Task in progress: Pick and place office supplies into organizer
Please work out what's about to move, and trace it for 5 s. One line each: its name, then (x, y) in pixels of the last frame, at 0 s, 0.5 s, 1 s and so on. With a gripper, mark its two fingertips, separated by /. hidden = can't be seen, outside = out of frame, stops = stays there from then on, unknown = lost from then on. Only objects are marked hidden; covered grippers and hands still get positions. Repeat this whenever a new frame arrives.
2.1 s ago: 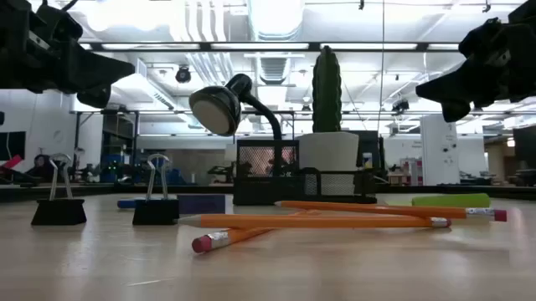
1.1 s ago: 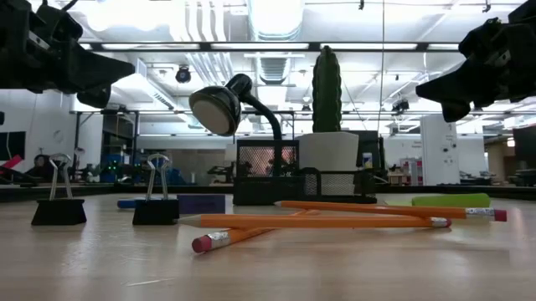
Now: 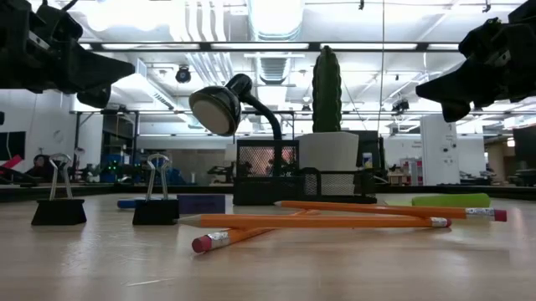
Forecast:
robot's left gripper: (131, 77)/(131, 77) (131, 77)/(131, 77) (131, 77)/(131, 77) (131, 77)/(131, 77) (129, 24)/(129, 24) (133, 32)/(133, 32) (136, 36)/(130, 17) (154, 23)/outside outside (160, 0)/outside (160, 0)/outside
robot's right gripper: (414, 92)/(414, 92) (414, 92)/(414, 92) (414, 92)/(414, 92) (414, 92)/(414, 92) (408, 66)/(408, 66) (407, 70)/(407, 70) (406, 45)/(404, 57) (391, 16)/(387, 35) (409, 1)/(396, 32) (452, 58)/(428, 85) (477, 158)/(446, 168)

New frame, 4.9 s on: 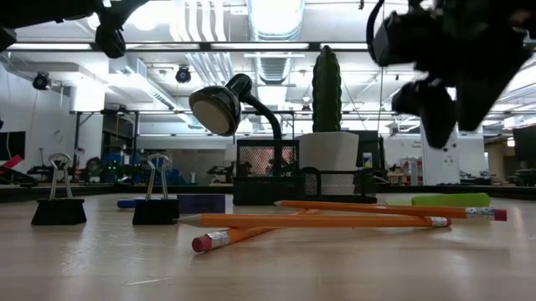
green highlighter: (446, 203) (446, 203) (446, 203) (446, 203) (446, 203) (445, 199) (443, 195) (422, 162) (388, 127) (360, 123) (340, 128)
robot's right gripper: (468, 140)/(440, 153) (461, 195)/(429, 190) (455, 217)/(427, 206) (454, 222)/(429, 212) (448, 219)/(438, 215) (444, 217)/(444, 217) (443, 207)/(443, 207) (420, 164)/(420, 164) (382, 124)/(382, 124) (358, 126)/(358, 126) (333, 132)/(333, 132)

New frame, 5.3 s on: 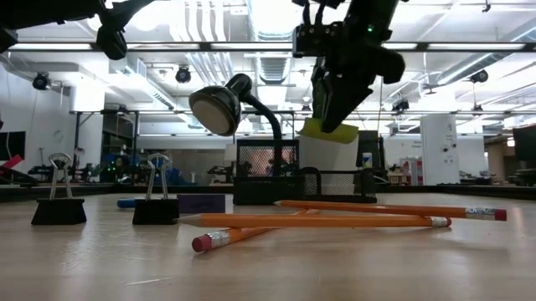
green highlighter: (328, 131) (331, 136) (337, 152) (332, 163) (334, 173) (336, 182) (338, 191) stops
robot's right gripper: (324, 133)/(324, 133) (329, 139)/(329, 139) (333, 156)/(333, 156) (327, 165)/(327, 165) (327, 171)/(327, 171) (329, 185)/(329, 185) (331, 194)/(331, 194) (334, 202)/(334, 202) stops

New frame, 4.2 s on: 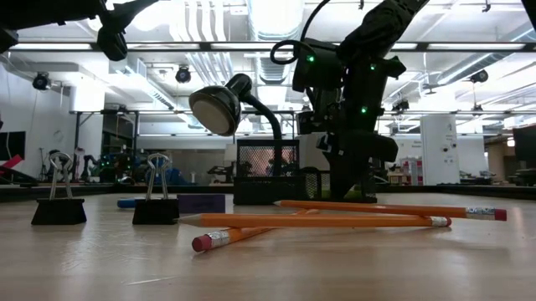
robot's right gripper: (333, 202)/(333, 202) (334, 201)/(333, 201) (337, 202)/(333, 198) (339, 192)/(333, 188) (334, 164)/(331, 163) (340, 128)/(340, 130) (362, 89)/(371, 97) (373, 58)/(385, 72) (334, 15)/(349, 39) (339, 53)/(354, 76) (333, 117)/(349, 132)

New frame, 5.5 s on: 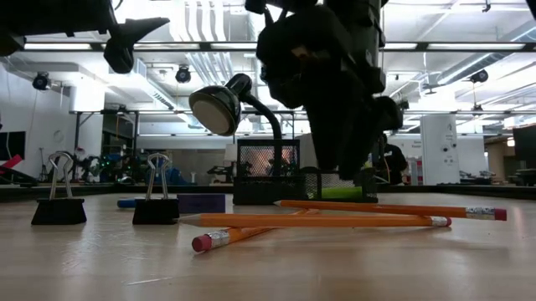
orange pencil: (391, 209) (391, 209) (391, 209) (391, 207) (392, 203) (393, 199) (368, 177) (309, 136) (279, 77) (266, 53) (257, 47)
robot's right gripper: (328, 174)/(345, 182) (330, 206)/(347, 208) (338, 215)/(354, 216) (347, 218)/(355, 219) (355, 220)/(356, 221) (356, 213)/(357, 213) (344, 188)/(344, 188) (280, 138)/(280, 139) (266, 79)/(266, 79) (251, 54)/(252, 54) (249, 44)/(250, 45)

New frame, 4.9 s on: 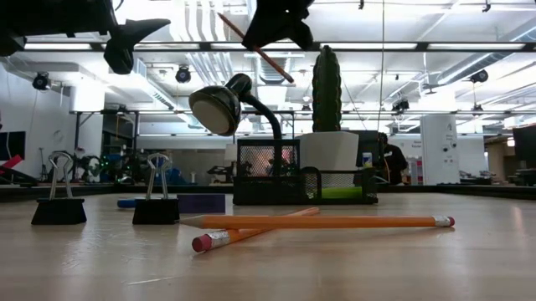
orange pencil: (256, 48) (259, 40) (267, 64) (272, 72) (265, 78) (261, 96) (262, 105) (255, 112) (246, 120) (242, 126) (242, 131)
robot's right gripper: (247, 48)/(248, 48) (251, 36)/(252, 36) (260, 64)/(261, 64) (268, 77)/(268, 77) (259, 72)/(259, 73) (256, 93)/(256, 93) (259, 115)/(259, 115) (254, 105)/(255, 105) (238, 118)/(238, 118) (235, 134)/(236, 135) (237, 137)/(237, 138)

